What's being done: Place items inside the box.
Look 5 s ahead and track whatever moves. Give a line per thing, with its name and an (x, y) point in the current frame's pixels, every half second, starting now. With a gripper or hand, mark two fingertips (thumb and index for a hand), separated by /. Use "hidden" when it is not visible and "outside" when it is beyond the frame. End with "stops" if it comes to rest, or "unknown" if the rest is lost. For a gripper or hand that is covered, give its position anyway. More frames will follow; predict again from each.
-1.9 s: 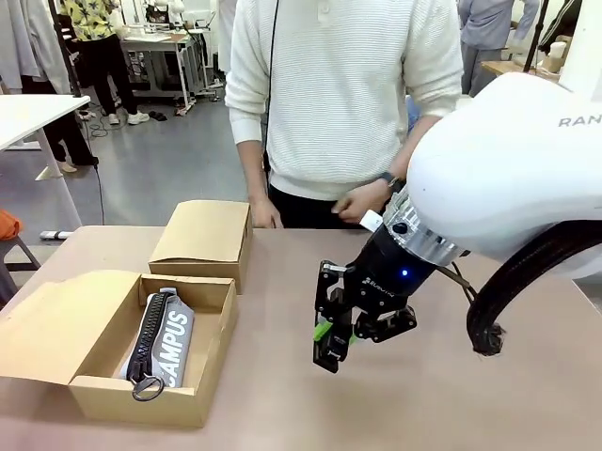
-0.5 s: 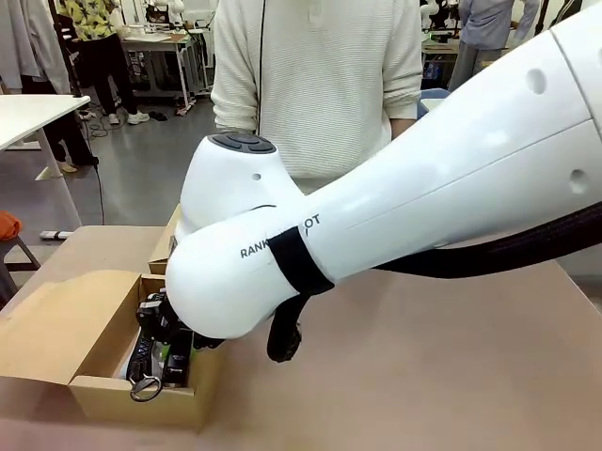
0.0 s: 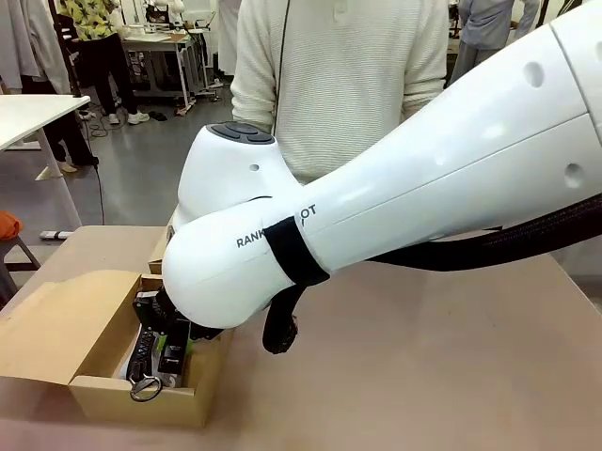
black stapler: (174, 352) (191, 363) stops
robot's left gripper: outside outside outside outside outside outside outside outside outside/(13, 205) (36, 243)/(55, 213) (36, 243)/(55, 213)
robot's right gripper: (194, 348)/(154, 341) (204, 337)/(151, 327) (233, 290)/(177, 267) (415, 257)/(394, 201) (524, 328)/(524, 273) (526, 337)/(526, 284) stops

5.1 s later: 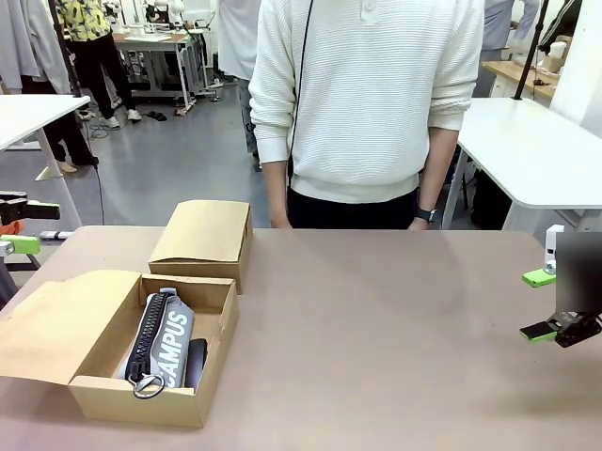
black stapler: (195, 365) (195, 365) (195, 365) (195, 365) (195, 365) (200, 366) (218, 370) (219, 370) (219, 370) (219, 370) hidden
cardboard box with hinged lid: (125, 346) (125, 346) (125, 346) (125, 346) (125, 346) (129, 347) (138, 346) (136, 336) (144, 330) (170, 338) (176, 347)
grey CAMPUS pencil case: (160, 343) (160, 343) (160, 343) (160, 343) (160, 343) (165, 344) (182, 346) (183, 347) (183, 347) (183, 347) hidden
hand on the right: (402, 242)/(408, 256) (402, 243)/(408, 256) (404, 244)/(411, 257) (408, 246)/(415, 259) (412, 247)/(418, 261) (413, 248)/(420, 261) (412, 248)/(419, 261) (411, 248)/(417, 261) stops
robot's left gripper: (36, 243)/(55, 213) (38, 250)/(56, 215) (7, 286)/(20, 242) outside outside/(1, 293) (24, 334)/(36, 298) (42, 324)/(55, 289) (45, 306)/(62, 267) (63, 292)/(83, 248) (133, 278)/(155, 238) (198, 343)/(216, 304)

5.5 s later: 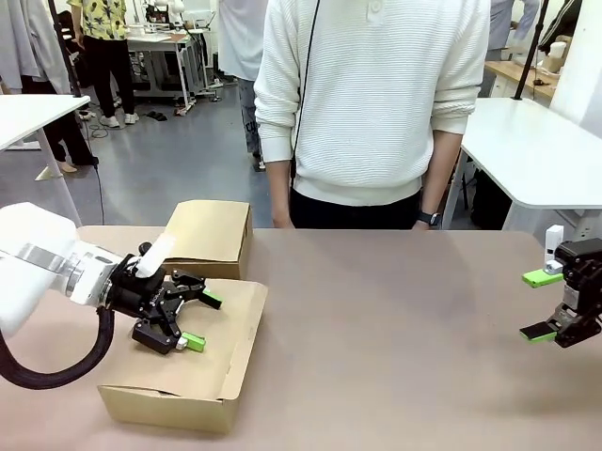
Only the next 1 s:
robot's left gripper: (206, 347)/(223, 307) (163, 297)/(185, 268) (60, 252)/(80, 266)

